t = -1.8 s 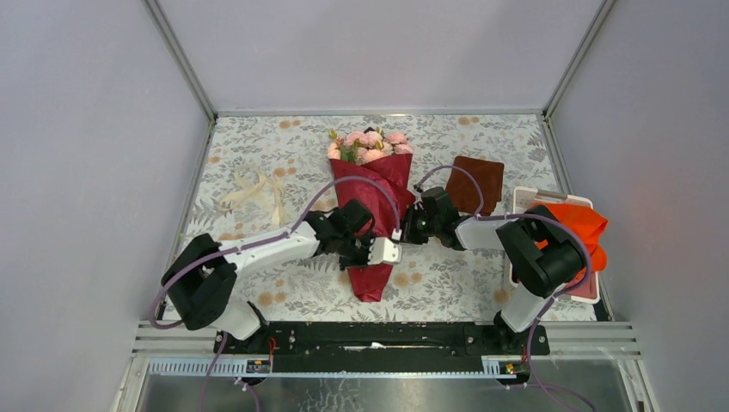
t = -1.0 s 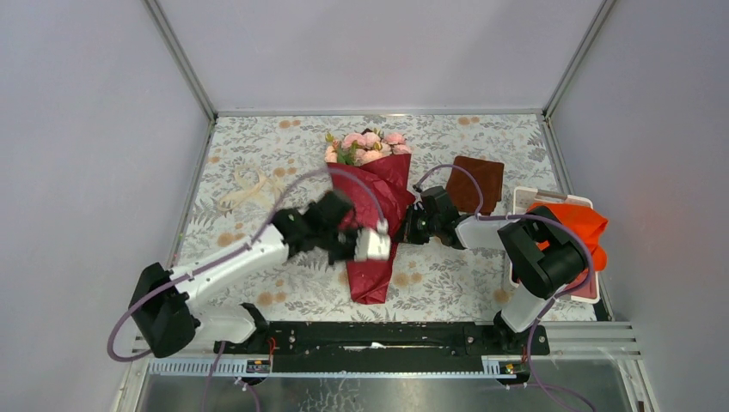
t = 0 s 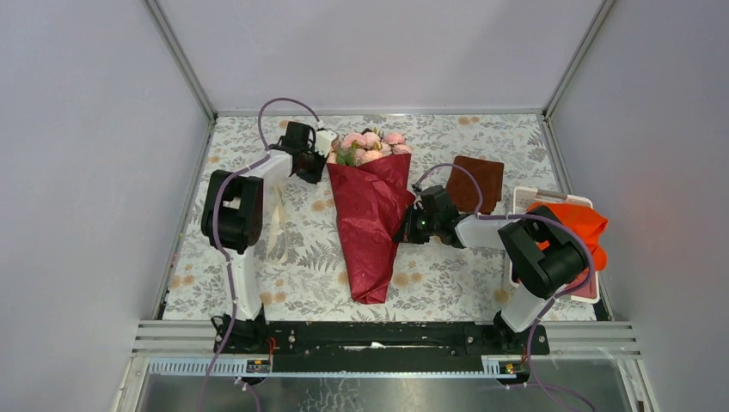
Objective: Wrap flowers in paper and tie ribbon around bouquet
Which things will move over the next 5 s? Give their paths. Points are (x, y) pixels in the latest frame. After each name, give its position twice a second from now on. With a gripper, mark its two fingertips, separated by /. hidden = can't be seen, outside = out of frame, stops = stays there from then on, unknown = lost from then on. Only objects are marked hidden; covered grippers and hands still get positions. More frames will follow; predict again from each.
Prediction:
pink flower bouquet in red paper: (369, 205) (369, 207) (368, 210) (369, 211) (373, 218) (374, 221) (375, 221) (376, 221) (375, 210) (371, 195) (370, 188)
cream ribbon: (260, 199) (260, 199) (260, 199) (260, 199) (260, 199) (260, 199) (272, 183) (287, 190) (309, 243) (321, 265) (343, 268)
robot's left gripper: (317, 177)/(318, 178) (366, 209)/(368, 213) (379, 261)/(378, 273) (381, 261)/(379, 271) (354, 209)/(361, 236) (275, 243)/(293, 261) (296, 210)/(296, 210) (271, 151)/(271, 151) (298, 247)/(298, 247) (372, 323)/(372, 323) (435, 284)/(435, 284)
robot's right gripper: (394, 239)/(394, 239) (394, 239)/(394, 239) (391, 228)/(403, 230) (386, 206)/(400, 208) (392, 217)/(392, 217) (395, 220)/(395, 220) (397, 220)/(397, 220) (398, 220)/(398, 220) (396, 206)/(396, 206) (388, 182)/(388, 182) (386, 176)/(386, 176)

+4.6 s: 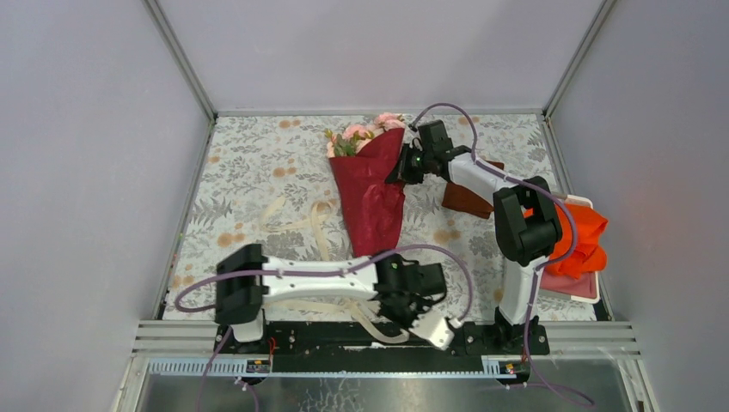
pink flower bouquet in red paper: (370, 191) (370, 188) (370, 188) (371, 194) (369, 201) (362, 215) (355, 229) (351, 238) stops
cream ribbon: (323, 269) (346, 267) (357, 268) (364, 269) stops
robot's left gripper: (396, 318)/(396, 318) (443, 270)/(441, 274) (443, 263)/(430, 297) (295, 174)/(316, 198) (251, 210)/(274, 217) (268, 212)/(268, 212) (320, 169)/(320, 169) (362, 228)/(362, 228) (361, 234)/(361, 234) stops
robot's right gripper: (387, 181)/(387, 181) (386, 175)/(386, 175) (386, 177)/(386, 177) (388, 184)/(388, 184) (389, 186)/(389, 186) (385, 192)/(385, 192) (368, 222)/(368, 222) (370, 230)/(370, 230) (378, 228)/(391, 228) (406, 306)/(400, 287) (420, 311)/(411, 297)

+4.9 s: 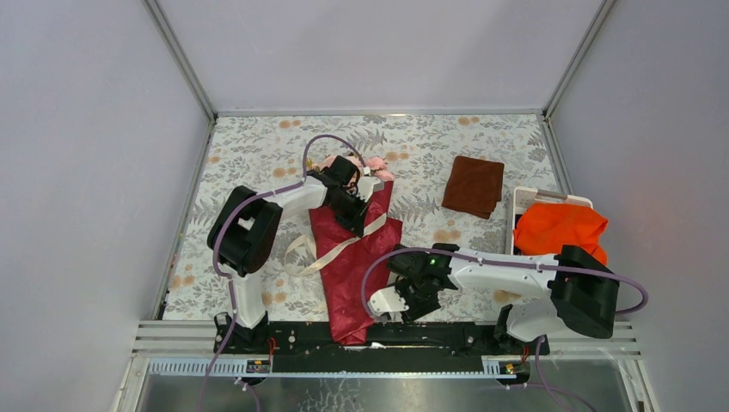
cream ribbon: (363, 264) (363, 264) (355, 256) (346, 248) (339, 261) (342, 260) (344, 256) (345, 245) (345, 247) stops
robot's left gripper: (361, 234)/(361, 234) (361, 234)/(361, 234) (361, 234)/(361, 234) (360, 233)/(360, 233) (360, 231)/(360, 231) (347, 220)/(347, 220) (369, 250)/(369, 250) (363, 208)/(363, 208) (354, 206)/(362, 207) (342, 192)/(353, 215) (350, 214)/(353, 237)
robot's right gripper: (421, 311)/(411, 296) (414, 303)/(412, 300) (400, 287)/(400, 287) (380, 225)/(380, 225) (361, 250)/(361, 250) (368, 236)/(368, 236) (351, 223)/(351, 223) (357, 226)/(357, 226) stops

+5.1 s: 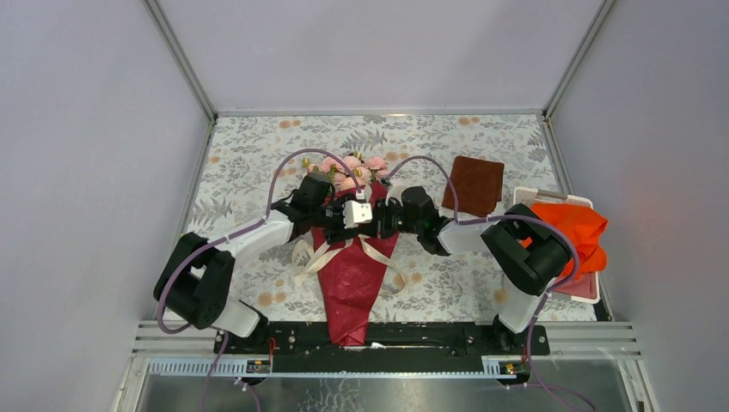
robot's left gripper: (351, 216)/(353, 236) (351, 229)/(351, 229) (339, 217)/(345, 238) (352, 217)/(355, 246) (360, 230)/(360, 233) (363, 232)/(363, 232) (358, 234)/(358, 234) (358, 235)/(358, 235) (358, 235)/(358, 235) (344, 221)/(354, 237) (316, 230)/(323, 247)
robot's right gripper: (357, 229)/(357, 229) (363, 224)/(363, 224) (365, 227)/(365, 227) (365, 230)/(365, 230) (365, 230)/(365, 230) (365, 221)/(365, 221) (372, 214)/(377, 210) (365, 241)/(372, 235) (357, 240)/(366, 231) (362, 237)/(362, 237) (364, 238)/(364, 238)

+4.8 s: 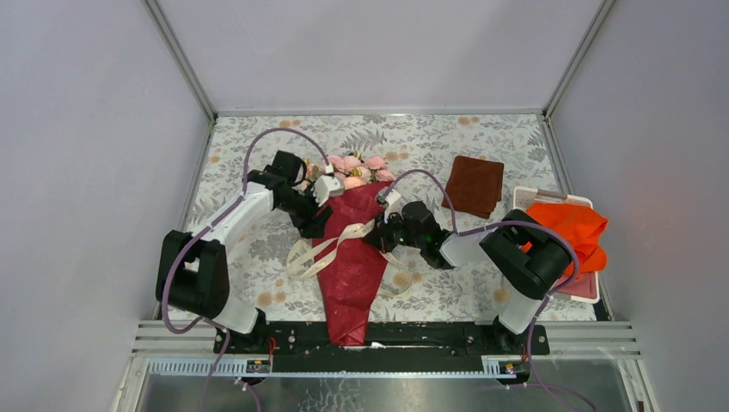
pink flower bouquet in red paper: (352, 238) (352, 238) (352, 238) (350, 238) (349, 227) (346, 218) (344, 211) stops
cream ribbon: (344, 253) (344, 253) (344, 253) (344, 249) (352, 239) (359, 237) (363, 234) (357, 231) (352, 229) (349, 229) (345, 229)
robot's left gripper: (317, 221)/(324, 236) (326, 230)/(332, 248) (331, 236)/(331, 236) (315, 214)/(315, 214) (192, 239)/(192, 239) (167, 251)/(167, 251) (163, 255)/(163, 255) (202, 192)/(202, 192) (199, 202)/(199, 202) (173, 231)/(173, 231) (280, 152)/(280, 152)
robot's right gripper: (364, 238)/(364, 238) (364, 239)/(364, 239) (366, 240)/(366, 240) (365, 239)/(365, 239) (525, 200)/(525, 200) (553, 215)/(553, 215) (553, 217)/(553, 217) (462, 165)/(462, 165) (519, 151)/(519, 151) (544, 168)/(544, 168) (400, 250)/(407, 247)

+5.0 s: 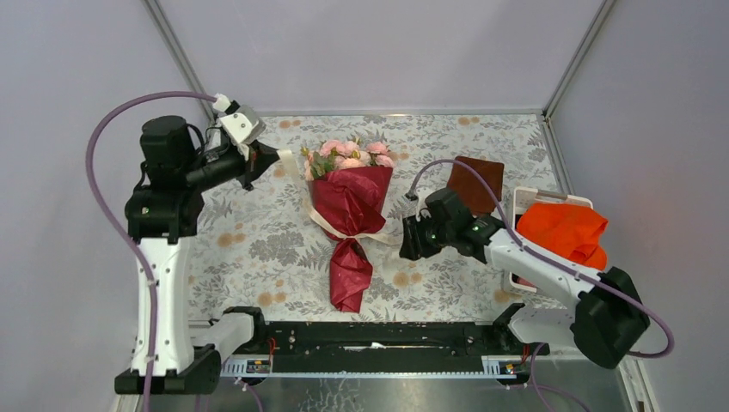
cream ribbon: (345, 229) (339, 230) (339, 231) (337, 233) (342, 242) (342, 247) stops
robot's left gripper: (281, 152)/(281, 152) (286, 172)/(286, 172) (280, 181)/(280, 181) (270, 197)/(273, 200) (262, 231)/(277, 258) (310, 220)/(325, 244) (336, 218)/(348, 232) (343, 227)/(347, 230) stops
robot's right gripper: (400, 254)/(411, 249) (340, 245)/(354, 214) (312, 235)/(323, 209) (326, 216)/(326, 216) (329, 218)/(329, 218) (332, 218)/(332, 218) (332, 216)/(332, 216) (332, 216)/(332, 216) (346, 229)/(361, 219) (396, 277)/(391, 251) (401, 266)/(401, 266)

